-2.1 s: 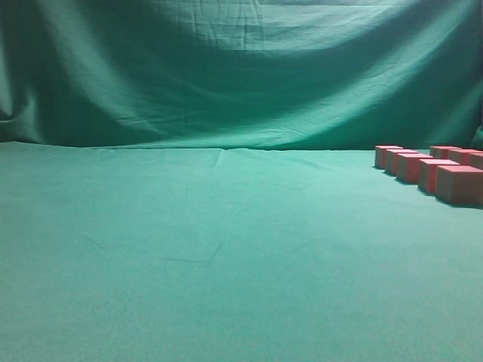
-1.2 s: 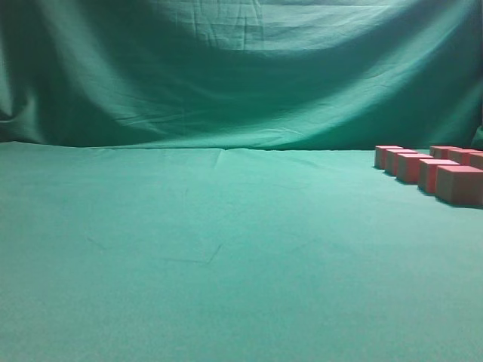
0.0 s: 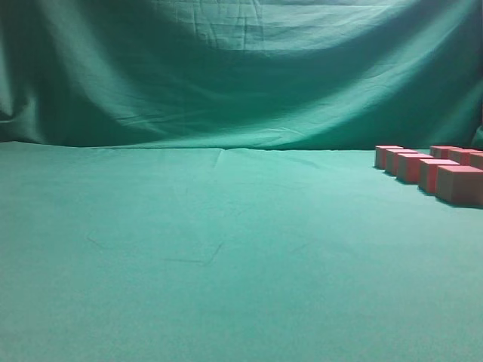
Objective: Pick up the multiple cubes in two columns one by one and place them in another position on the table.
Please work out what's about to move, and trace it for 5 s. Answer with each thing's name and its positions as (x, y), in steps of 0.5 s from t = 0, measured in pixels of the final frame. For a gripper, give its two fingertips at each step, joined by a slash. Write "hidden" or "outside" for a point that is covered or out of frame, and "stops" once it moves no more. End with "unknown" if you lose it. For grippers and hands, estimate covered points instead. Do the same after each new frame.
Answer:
pink cube: (460, 185) (460, 185) (460, 185) (460, 185) (460, 185) (460, 185) (459, 185) (441, 161) (370, 93) (304, 95) (297, 125)
black robot gripper: outside outside outside outside (428, 127)/(481, 127) (429, 160)/(481, 160) (434, 193)/(481, 192) (425, 170)/(466, 168) (357, 100)/(391, 97) (295, 105)/(319, 99) (290, 136)/(312, 129)

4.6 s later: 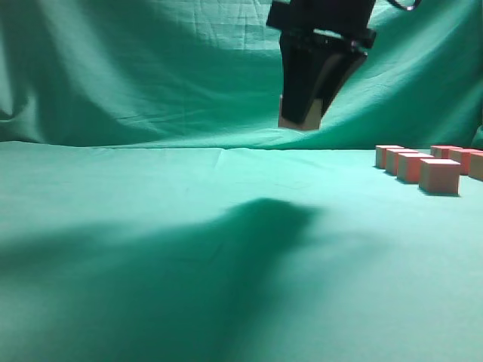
pink cube: (300, 113) (296, 130) (293, 147) (291, 161) (293, 165) (295, 169) (297, 173) stops
black robot gripper: (292, 124)/(315, 118) (289, 140)/(311, 134) (285, 157)/(308, 151) (282, 171)/(307, 165) (280, 178)/(314, 169) (278, 186)/(321, 174) (275, 179)/(325, 167) (264, 101)/(315, 97) outside outside outside

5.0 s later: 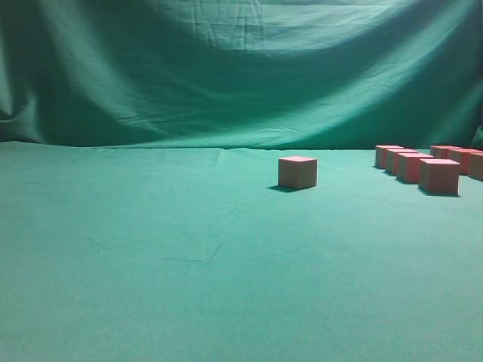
pink cube: hidden hidden hidden hidden (405, 30) (330, 57) (227, 103) (237, 147) (250, 163) (246, 168) (247, 168)
black robot gripper: outside outside outside outside (387, 41)/(423, 36) (316, 67)/(346, 62) (218, 112)/(238, 106) (233, 157)/(243, 151) (245, 173)/(255, 166) (242, 178)/(251, 171) (243, 178)/(252, 171)

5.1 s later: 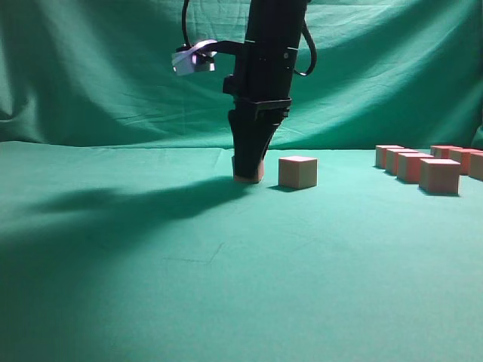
pink cube: (438, 176) (438, 176) (438, 176) (438, 176) (438, 176) (438, 176) (438, 176) (438, 176) (438, 176) (438, 176) (438, 159)
black robot gripper: (244, 178)/(253, 171) (248, 178)/(254, 171) (254, 181)/(258, 173) (244, 187)/(263, 172) outside outside (454, 49)/(481, 49) (420, 122)/(481, 121) (404, 162)/(465, 162) (412, 181)/(458, 180) (417, 170)/(455, 166)

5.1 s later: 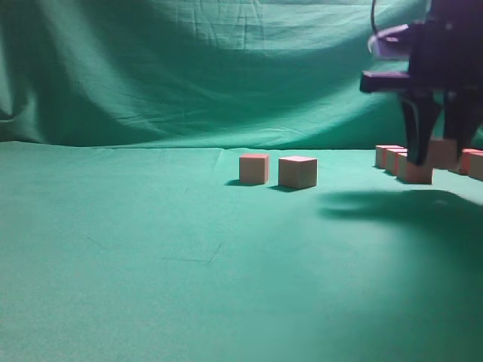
pink cube: (438, 154) (326, 114) (215, 107) (202, 128) (201, 152) (203, 161) (204, 162) (204, 166) (203, 169) stops
black robot gripper: (417, 165)/(455, 161) (305, 126)/(342, 123) (195, 119)/(230, 117) (184, 142)/(218, 139) (184, 166)/(216, 161) (186, 175)/(218, 170) (187, 175)/(219, 171) (187, 180)/(220, 175) (184, 183)/(222, 177) (177, 176)/(220, 169) (176, 135)/(218, 128)

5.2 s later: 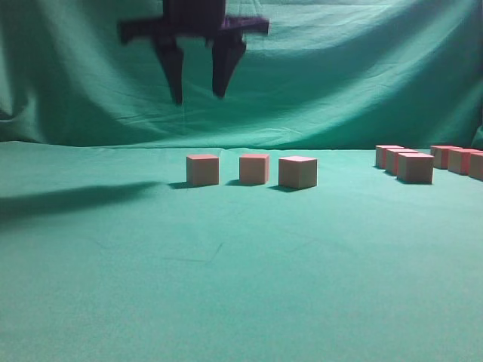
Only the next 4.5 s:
pink cube: hidden hidden hidden hidden hidden hidden (413, 24) (277, 32) (149, 78) (159, 136)
black robot gripper: (177, 105)/(219, 97) outside outside (481, 137)/(481, 137) (480, 168)/(481, 167) (481, 184)/(481, 182) (431, 98)/(453, 94) (256, 46)/(299, 41) (123, 92)/(171, 93) (138, 152)/(179, 148)

